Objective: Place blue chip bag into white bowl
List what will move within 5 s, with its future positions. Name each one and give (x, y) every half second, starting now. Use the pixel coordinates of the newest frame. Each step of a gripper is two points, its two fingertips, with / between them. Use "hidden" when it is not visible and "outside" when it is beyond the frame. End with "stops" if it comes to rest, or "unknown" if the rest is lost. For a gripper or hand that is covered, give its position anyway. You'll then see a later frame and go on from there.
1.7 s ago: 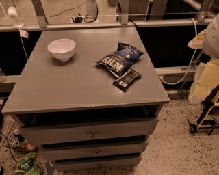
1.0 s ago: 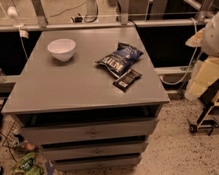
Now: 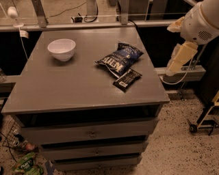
blue chip bag: (120, 59) (120, 59) (120, 59) (120, 59) (120, 59) (120, 57) (123, 54) (122, 48) (112, 40) (102, 32) (94, 28)
robot gripper with yellow fingers: (169, 74)/(168, 29) (162, 69)/(161, 27) (151, 65)/(151, 27) (140, 64)/(141, 29) (133, 65)/(135, 33) (130, 58)/(130, 38) (132, 47)/(131, 37) (130, 37)/(128, 34) (119, 28)/(118, 25) (109, 19)/(107, 16) (101, 14)/(99, 11)

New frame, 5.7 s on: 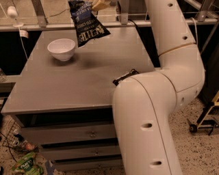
blue chip bag: (86, 24) (75, 26) (66, 29) (60, 31) (60, 34) (61, 37) (62, 39) (61, 40) stops
robot gripper with yellow fingers: (93, 9)/(91, 6) (81, 11)/(79, 8) (71, 13)/(69, 10) (65, 16)/(63, 13) (65, 19)/(63, 16) (66, 22)/(63, 19) (66, 24)/(64, 21) (66, 27)/(62, 20) (65, 33)/(58, 15) (72, 43)/(56, 1) (75, 40)/(62, 0)

